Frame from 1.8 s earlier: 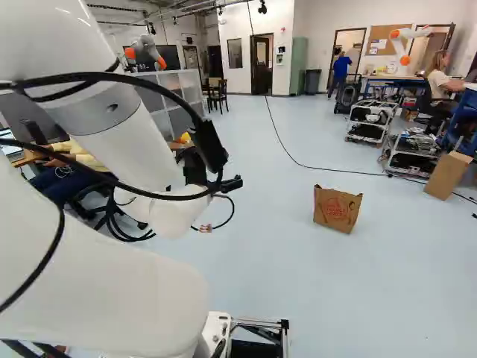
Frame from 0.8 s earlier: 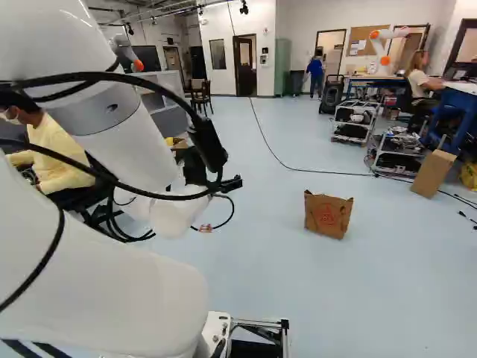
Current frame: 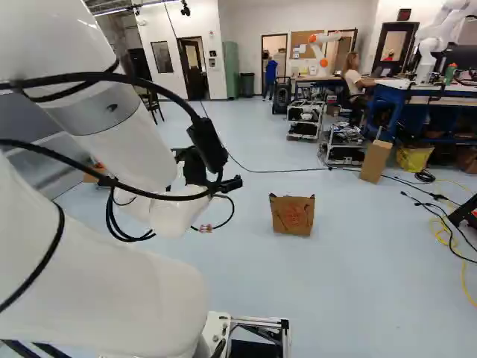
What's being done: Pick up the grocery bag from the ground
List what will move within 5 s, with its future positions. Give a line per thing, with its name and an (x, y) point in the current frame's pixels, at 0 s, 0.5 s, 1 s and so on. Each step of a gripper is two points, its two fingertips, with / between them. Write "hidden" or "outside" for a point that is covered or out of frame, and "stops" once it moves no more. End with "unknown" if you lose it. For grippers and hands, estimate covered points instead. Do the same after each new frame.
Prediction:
brown paper grocery bag: (292, 215) (279, 221) (267, 227) (266, 234) (264, 241) (263, 246) stops
robot's right gripper: (206, 177)/(239, 177) (206, 177)/(239, 177) (206, 177)/(239, 177) (206, 177)/(239, 177) (209, 171)/(240, 172) (212, 165)/(243, 166) (221, 162)/(249, 164) (230, 166)/(256, 171) (236, 171)/(260, 177) (242, 176)/(263, 184) (250, 182)/(269, 193)

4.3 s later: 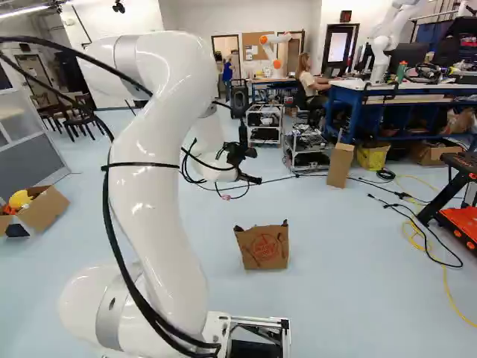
robot's right gripper: (239, 174)/(261, 181) (247, 180)/(267, 189) (254, 186)/(271, 198) (260, 193)/(274, 207) (263, 199)/(274, 216) (263, 205)/(271, 223) (262, 211)/(268, 230) (264, 217)/(269, 236) (265, 222)/(270, 242) (265, 227)/(270, 246) (267, 236)/(268, 240)

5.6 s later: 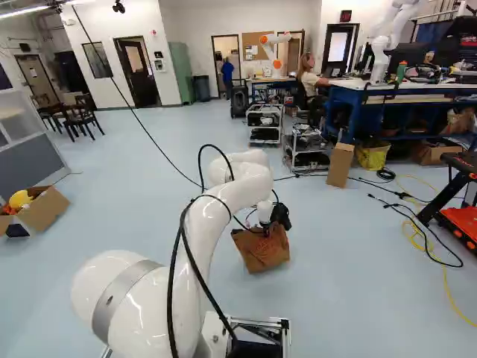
brown paper grocery bag: (263, 248) (260, 251) (261, 254) (259, 256) (256, 259) (253, 262) (249, 265) (245, 269) (240, 272) (242, 260) (243, 247)
robot's right gripper: (267, 238)/(267, 239) (265, 241)/(266, 242) (266, 244)/(266, 245) (265, 246)/(266, 247) (262, 248)/(263, 249) (259, 251)/(260, 252) (255, 254)/(256, 255) (248, 258)/(249, 259) (245, 259)/(246, 260) (247, 251)/(248, 252) (248, 234)/(249, 234)

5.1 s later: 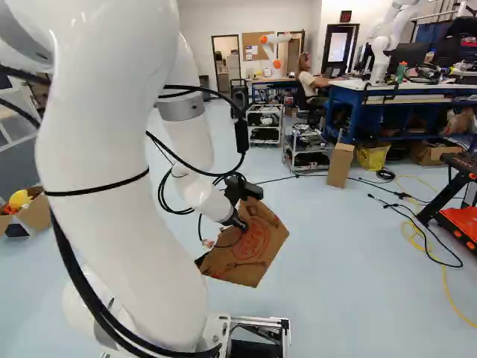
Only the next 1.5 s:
brown paper grocery bag: (244, 245) (240, 219) (233, 200) (228, 191)
robot's right gripper: (248, 229)/(249, 230) (242, 205)/(243, 205) (232, 187)/(233, 187) (225, 178)/(226, 178)

